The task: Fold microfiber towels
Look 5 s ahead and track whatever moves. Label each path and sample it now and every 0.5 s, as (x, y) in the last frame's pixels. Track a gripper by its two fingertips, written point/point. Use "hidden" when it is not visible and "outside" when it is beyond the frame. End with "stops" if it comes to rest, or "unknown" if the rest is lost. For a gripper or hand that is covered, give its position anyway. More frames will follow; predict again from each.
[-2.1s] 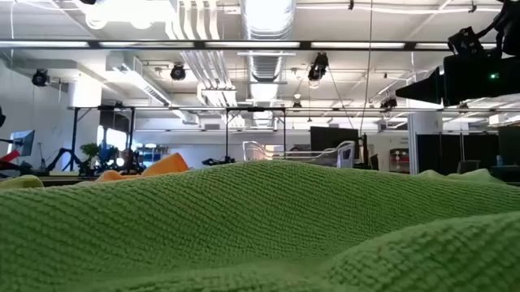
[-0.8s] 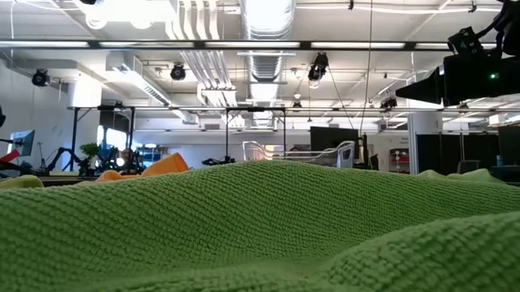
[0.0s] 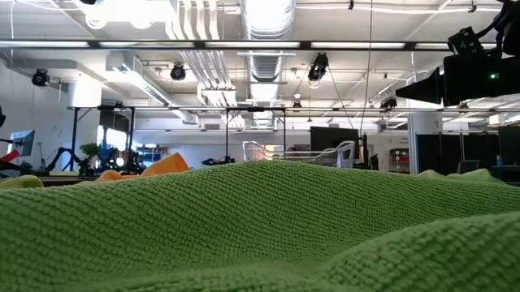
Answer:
robot's left gripper: outside outside outside outside outside outside outside outside (219, 58)/(217, 50) (212, 131)/(206, 128) (202, 171)/(195, 174)

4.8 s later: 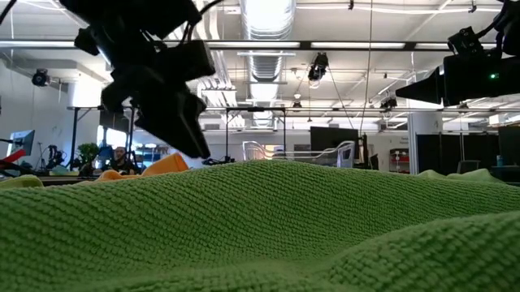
yellow microfiber towel: hidden hidden hidden hidden hidden (229, 156) (233, 151) (237, 147) (241, 144) (245, 143) (245, 143)
robot's left gripper: (205, 158)/(198, 160) (196, 196)/(189, 201) (200, 200)/(198, 203) (192, 188)/(192, 188) (198, 145)/(198, 145) (195, 117)/(195, 117) (193, 118)/(193, 118) (204, 101)/(204, 101) (213, 86)/(213, 86) (222, 81)/(222, 81) (220, 90)/(220, 90)
robot's right gripper: (395, 95)/(395, 95) (395, 95)/(395, 95) (395, 95)/(395, 95) (395, 95)/(395, 95) (400, 98)/(400, 98) (398, 91)/(398, 92) (397, 89)/(398, 89) (397, 72)/(397, 73) (397, 61)/(397, 71) (408, 21)/(402, 37) (408, 10)/(403, 25)

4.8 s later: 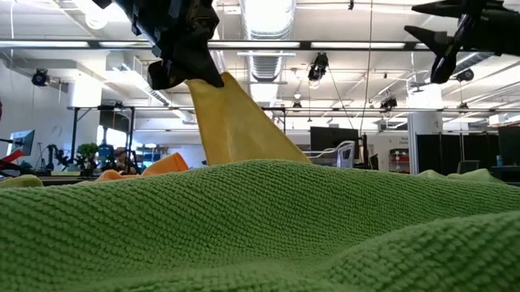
yellow microfiber towel: (247, 142) (243, 144) (241, 144) (239, 142) (238, 141) (235, 139) (233, 138) (232, 138) (230, 138) (232, 142) (241, 133)
robot's left gripper: (221, 88)/(221, 88) (221, 90)/(221, 90) (217, 88)/(217, 88) (218, 87)/(218, 87) (217, 83)/(217, 83) (217, 82)/(217, 82) (217, 82)/(217, 82) (216, 83)/(216, 83) (216, 84)/(216, 84) (214, 85)/(214, 85) (204, 85)/(204, 85)
robot's right gripper: (409, 11)/(403, 27) (397, 1)/(392, 17) outside/(374, 16) (358, 16)/(354, 33) (327, 41)/(326, 59) (277, 60)/(280, 77) (260, 111)/(266, 125) (266, 145)/(274, 155) (264, 179)/(273, 186) (260, 191)/(262, 192) (284, 124)/(284, 124)

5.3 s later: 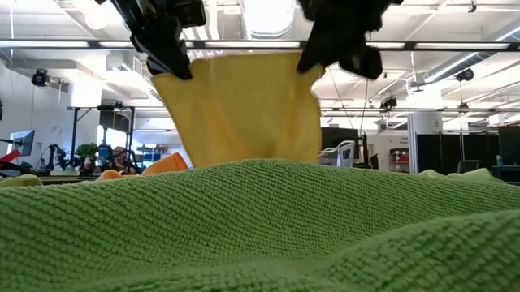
yellow microfiber towel: (248, 119) (242, 93) (258, 84) (254, 90) (259, 95) (262, 98) (264, 103) (261, 121) (260, 140) (271, 164) (273, 170)
robot's left gripper: (189, 79)/(189, 79) (173, 43)/(173, 43) (174, 2)/(174, 2) (175, 24)/(175, 24) (196, 34)/(196, 34) (208, 31)/(208, 31) (211, 32)/(211, 32) (184, 71)/(184, 71) (175, 110)/(175, 110) (192, 149)/(192, 149) (201, 156)/(201, 156)
robot's right gripper: (303, 70)/(303, 70) (301, 17)/(301, 17) outside outside (329, 15)/(329, 15) (324, 32)/(324, 32) (324, 26)/(324, 27) (346, 65)/(346, 65) (363, 102)/(363, 102) (367, 148)/(367, 148) (355, 156)/(355, 156)

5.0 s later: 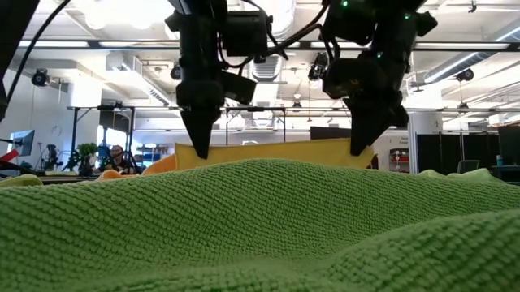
green microfiber towel: (263, 232) (263, 232) (263, 232) (263, 232) (263, 232) (263, 232) (263, 232) (263, 232) (267, 231) (280, 231) (291, 233)
robot's left gripper: (201, 156)/(201, 156) (202, 157)/(202, 157) (205, 157)/(205, 157) (205, 157)/(205, 157) (206, 155)/(206, 156) (197, 138)/(196, 139) (195, 143)/(196, 141) (185, 153)/(186, 152) (184, 155)/(185, 153) (185, 154)/(184, 153) (205, 146)/(205, 144)
robot's right gripper: (355, 156)/(355, 156) (352, 155)/(352, 155) (362, 158)/(362, 158) (356, 158)/(356, 158) (353, 157)/(353, 157) (363, 139)/(364, 140) (384, 140)/(385, 143) (406, 155)/(407, 160) (403, 211)/(405, 213) (515, 226)/(511, 230) outside

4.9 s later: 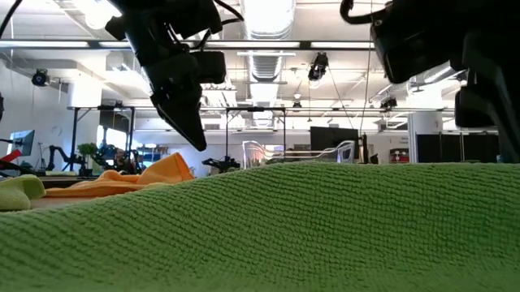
robot's left gripper: (202, 147)/(203, 145) (198, 155)/(199, 153) (185, 168)/(186, 166) (185, 168)/(187, 166) (180, 175)/(183, 173) (176, 181)/(178, 180) (180, 197)/(182, 197) (205, 198)/(209, 199) (225, 190)/(228, 192) (229, 153)/(233, 152) (259, 145)/(263, 140)
robot's right gripper: outside (419, 112)/(420, 114) (372, 141)/(375, 144) (350, 173)/(353, 174) (352, 190)/(355, 191) (363, 200)/(366, 201) (373, 202)/(376, 204) (378, 202)/(382, 204) (362, 193)/(367, 197) (355, 169)/(359, 173) (361, 154)/(365, 158)

